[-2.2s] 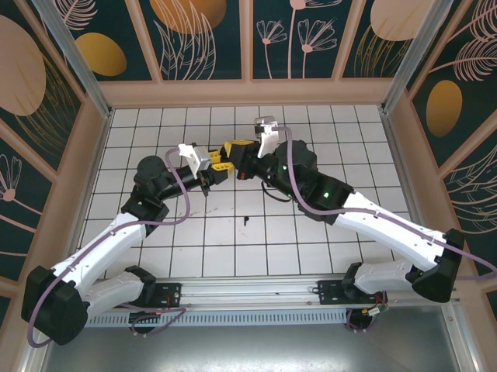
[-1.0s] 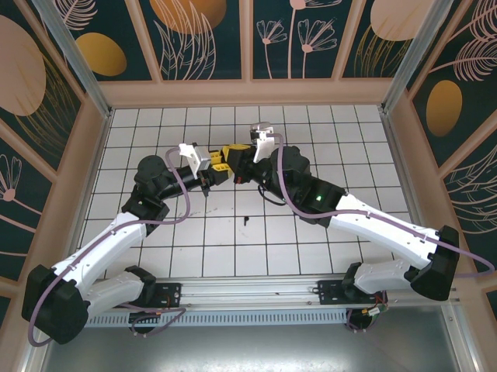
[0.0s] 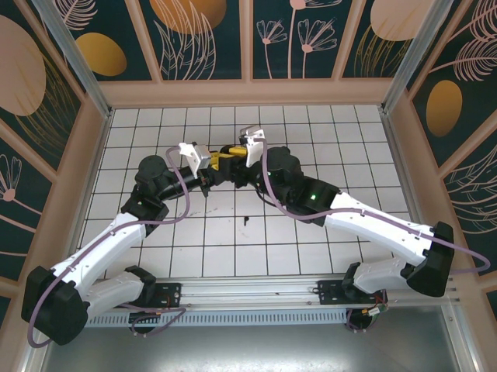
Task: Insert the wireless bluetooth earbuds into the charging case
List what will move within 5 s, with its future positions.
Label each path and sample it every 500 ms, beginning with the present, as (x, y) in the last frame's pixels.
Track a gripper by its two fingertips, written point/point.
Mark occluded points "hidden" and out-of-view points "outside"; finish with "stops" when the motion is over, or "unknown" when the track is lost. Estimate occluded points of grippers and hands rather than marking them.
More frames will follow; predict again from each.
black charging case: (228, 153) (227, 151) (224, 150) (214, 142) (209, 140) (207, 139) (207, 139) (211, 143) (219, 150) (226, 154) (227, 154)
black earbud: hidden hidden (224, 152) (215, 144) (210, 142) (208, 142) (208, 142) (213, 146) (220, 153) (226, 157) (228, 157)
robot's left gripper: (230, 158)/(233, 163) (230, 154)/(233, 160) (226, 153)/(229, 158) (216, 144)/(220, 149) (211, 142)/(216, 146) (209, 141)/(214, 145) (209, 141)/(214, 145) (211, 142)/(215, 147) (217, 149)/(221, 154) (229, 158)/(232, 163) (230, 157)/(232, 162)
robot's right gripper: (220, 156)/(231, 152) (226, 146)/(247, 141) (263, 159)/(279, 163) (257, 209)/(269, 212) (242, 212)/(253, 214) (241, 216)/(250, 218) (244, 217)/(249, 218) (246, 207)/(249, 208) (256, 160)/(259, 161) (248, 129)/(251, 129) (229, 137)/(232, 137)

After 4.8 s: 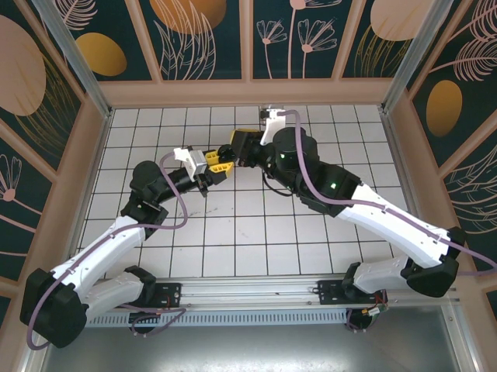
black charging case: (227, 154) (227, 154) (227, 154) (228, 153) (228, 153) (228, 153) (228, 153) (229, 154) (233, 157) (235, 162) (238, 167)
robot's left gripper: (229, 157)/(232, 162) (230, 157)/(233, 163) (230, 157)/(233, 163) (230, 157)/(233, 162) (230, 157)/(233, 163) (230, 158)/(233, 163) (230, 158)/(233, 163) (231, 157)/(234, 162) (234, 159)/(237, 165) (237, 161)/(239, 166) (238, 168)/(241, 172)
robot's right gripper: (235, 133)/(238, 132) (224, 145)/(228, 145) (234, 145)/(237, 144) (233, 144)/(236, 144) (232, 146)/(235, 145) (230, 150)/(232, 149) (226, 154)/(238, 151) (236, 123)/(253, 122) (230, 130)/(231, 130) (239, 149)/(240, 149) (281, 155)/(291, 158)

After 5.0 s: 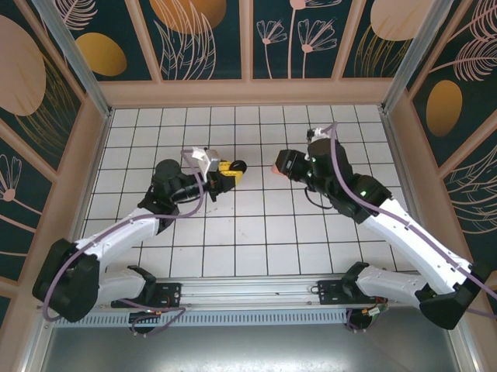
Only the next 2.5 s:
black charging case: (238, 167) (245, 183) (247, 185) stops
robot's left gripper: (238, 168)/(241, 172) (245, 185)/(248, 186) (247, 188)/(253, 187) (224, 171)/(244, 172) (165, 152)/(195, 157) (136, 171)/(165, 169)
robot's right gripper: (281, 156)/(291, 159) (283, 178)/(294, 182) (282, 176)/(295, 180) (291, 159)/(318, 169) (344, 171)/(371, 184) (354, 171)/(380, 183)

